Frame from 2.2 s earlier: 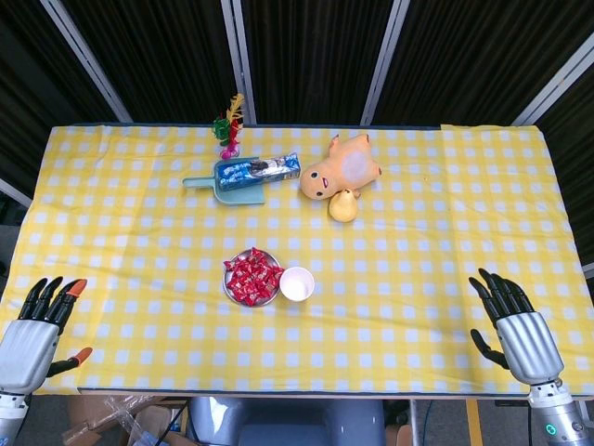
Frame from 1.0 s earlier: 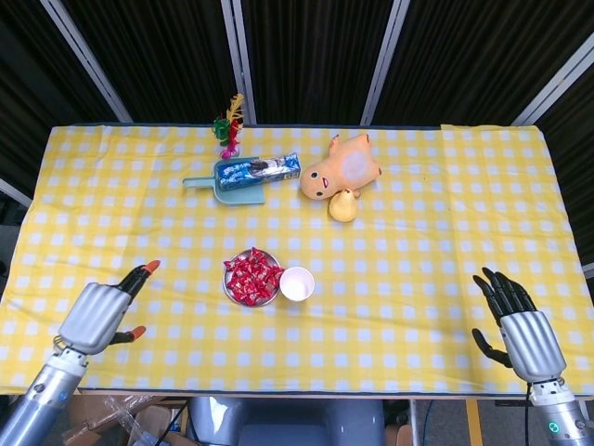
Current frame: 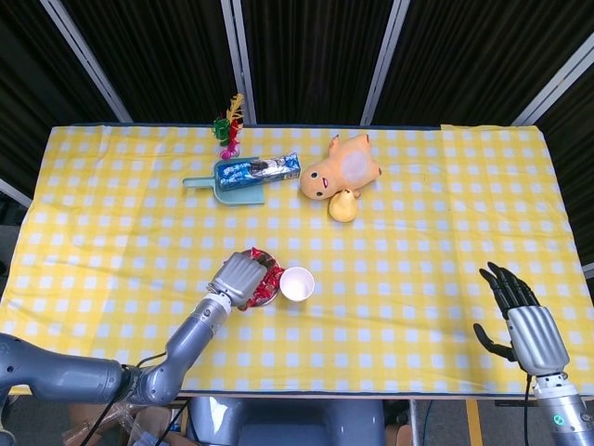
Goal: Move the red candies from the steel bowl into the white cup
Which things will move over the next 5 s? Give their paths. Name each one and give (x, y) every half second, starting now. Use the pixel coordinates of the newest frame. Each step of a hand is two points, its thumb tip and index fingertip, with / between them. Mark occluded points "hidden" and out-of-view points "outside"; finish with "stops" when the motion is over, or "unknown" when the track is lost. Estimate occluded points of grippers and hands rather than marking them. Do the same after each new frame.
red wrapped candy: hidden (260, 276) (259, 277) (257, 273) (257, 262) (279, 261) (300, 282) (301, 287) stops
red wrapped candy: (264, 289) (264, 289) (265, 286) (267, 275) (267, 273) (267, 273) hidden hidden hidden (267, 273) (267, 273)
left robot hand: (247, 305)/(269, 264) (244, 300)/(265, 263) (247, 295)/(261, 269) (247, 287)/(258, 266) (246, 276)/(261, 254) (269, 273)/(285, 248) (291, 294)/(306, 270) (290, 299)/(306, 274) (281, 296)/(299, 261) (255, 291)/(273, 248) (235, 296)/(253, 251)

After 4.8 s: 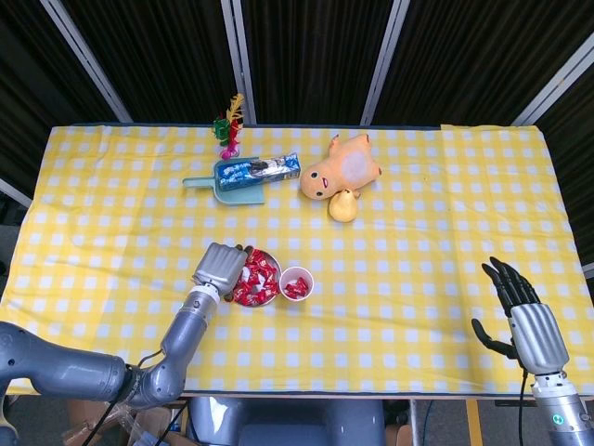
red wrapped candy: (255, 255) (257, 257) hidden hidden hidden hidden (270, 259) (305, 278) (305, 283) stops
left robot hand: (232, 296)/(250, 252) (240, 296)/(258, 251) (247, 298)/(263, 259) (248, 299)/(260, 269) (251, 301)/(262, 275) (246, 294)/(258, 270) (257, 276)/(271, 250) (291, 292)/(306, 267) (294, 299)/(313, 265) (279, 289)/(301, 246) (255, 301)/(274, 262)

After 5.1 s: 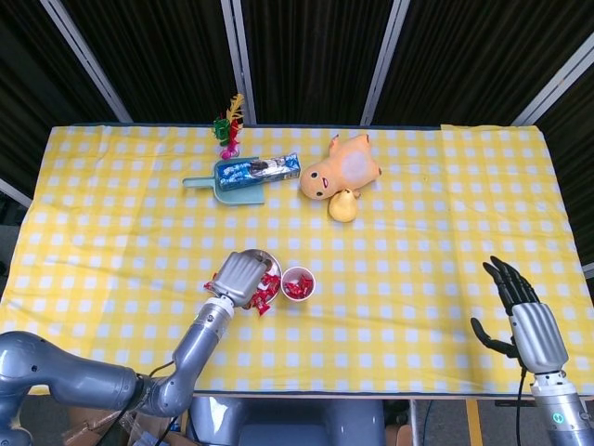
red wrapped candy: (266, 278) hidden (264, 278) (263, 280) (270, 273) (265, 285) hidden (248, 265) (287, 278) (294, 279) (294, 279)
left robot hand: (251, 304)/(268, 265) (255, 306)/(275, 268) (249, 304)/(264, 270) (251, 303)/(265, 272) (255, 301)/(267, 269) (253, 303)/(265, 277) (243, 301)/(255, 282) (238, 282)/(252, 253) (277, 294)/(293, 265) (279, 299)/(297, 265) (264, 297)/(282, 260)

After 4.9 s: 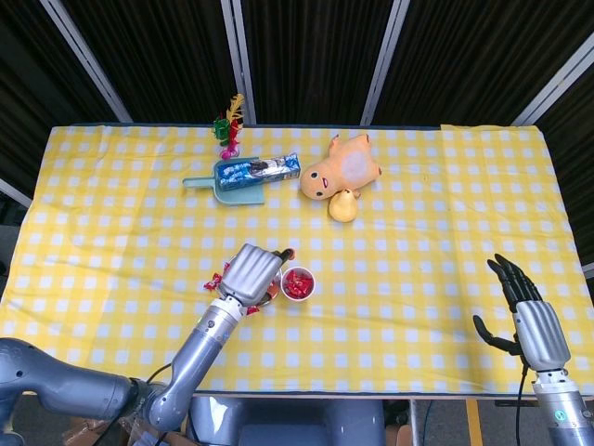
red wrapped candy: (252, 306) (252, 306) (252, 306) (252, 307) (255, 300) (273, 283) (307, 287) stops
left robot hand: (274, 293)/(291, 255) (226, 314)/(244, 282) (236, 318)/(255, 289) (244, 319)/(260, 294) (249, 310)/(261, 291) (266, 295)/(278, 275) (300, 298)/(315, 274) (284, 298)/(302, 266) (220, 298)/(235, 259) (206, 297)/(213, 265) (211, 295)/(216, 270)

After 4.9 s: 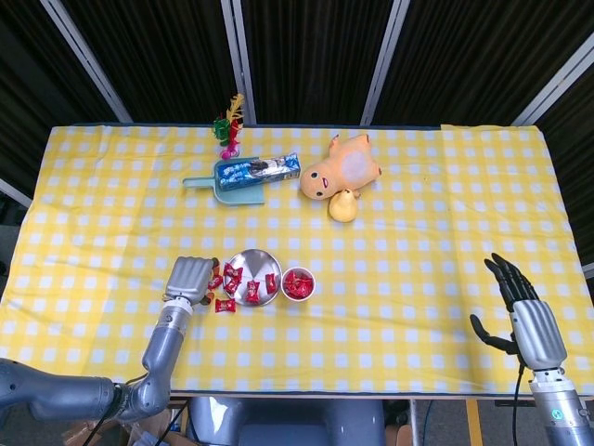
red wrapped candy: (213, 282) (213, 283) (224, 266) (294, 282) (298, 283) (294, 285) stops
left robot hand: (211, 296)/(216, 269) (210, 291)/(214, 274) (218, 275)/(226, 255) (282, 291)/(293, 270) (289, 295)/(300, 270) (279, 296)/(293, 263) (238, 308)/(250, 273) (211, 330)/(221, 296) (201, 332)/(212, 295) (205, 333)/(217, 295) (211, 336)/(223, 300)

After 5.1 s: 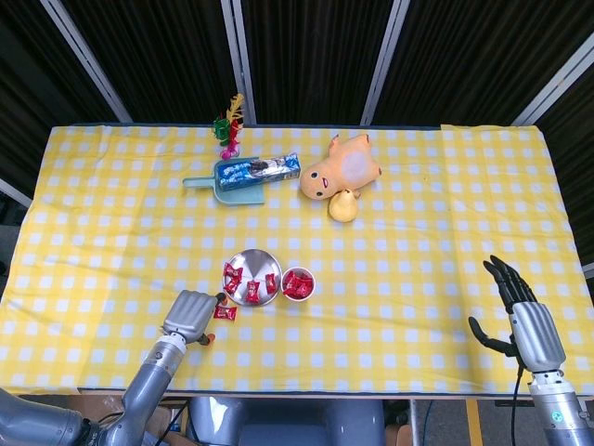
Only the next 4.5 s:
red wrapped candy: (226, 313) (226, 318) (226, 321) (221, 320) (248, 295) (284, 272) (304, 275) (299, 278) stops
left robot hand: (212, 337)/(224, 301) (217, 334)/(226, 307) (220, 333)/(228, 308) (218, 326)/(225, 310) (244, 305)/(251, 286) (278, 281)/(286, 262) (299, 285)/(308, 263) (288, 288)/(298, 257) (272, 280)/(279, 236) (146, 321)/(146, 258)
right robot hand: (471, 319)/(484, 262) (471, 319)/(484, 263) (471, 319)/(484, 263) (472, 318)/(487, 262) (472, 317)/(487, 261) (474, 316)/(489, 259) (475, 314)/(491, 259) (473, 316)/(489, 260) (473, 319)/(488, 262) (470, 329)/(475, 273)

